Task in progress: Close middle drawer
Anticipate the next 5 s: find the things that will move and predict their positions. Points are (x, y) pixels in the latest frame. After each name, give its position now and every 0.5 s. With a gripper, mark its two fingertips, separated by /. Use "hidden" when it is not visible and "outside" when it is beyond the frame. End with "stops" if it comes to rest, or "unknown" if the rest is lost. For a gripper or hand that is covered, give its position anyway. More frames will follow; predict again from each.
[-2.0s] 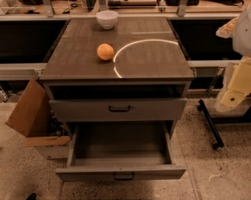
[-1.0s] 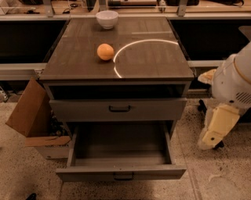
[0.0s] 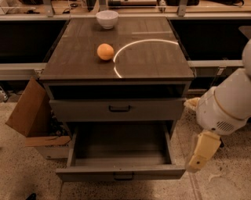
robot gripper: (185, 104)/(189, 170) (172, 126)/(178, 185) (159, 148)/(167, 198) (158, 150)/(165, 198) (153, 157)/(162, 198) (152, 163)/(160, 198) (150, 171)/(159, 198) (152, 180)/(156, 198) (153, 181)/(156, 194) (155, 182)/(156, 189) (157, 181)/(158, 186)

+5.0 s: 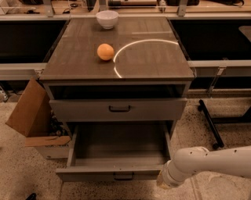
gray drawer with black handle: (121, 152) (121, 151) (121, 148) (121, 145) (121, 142) (121, 140) (121, 136) (121, 133) (121, 131) stops
robot gripper: (157, 181)/(158, 186) (157, 177)/(158, 181) (156, 171)/(158, 175) (156, 165)/(157, 169) (156, 160)/(157, 164) (156, 156)/(157, 160) (156, 148)/(157, 152) (156, 142)/(157, 146) (156, 139)/(157, 143) (157, 139)/(158, 143) (160, 142)/(161, 146)

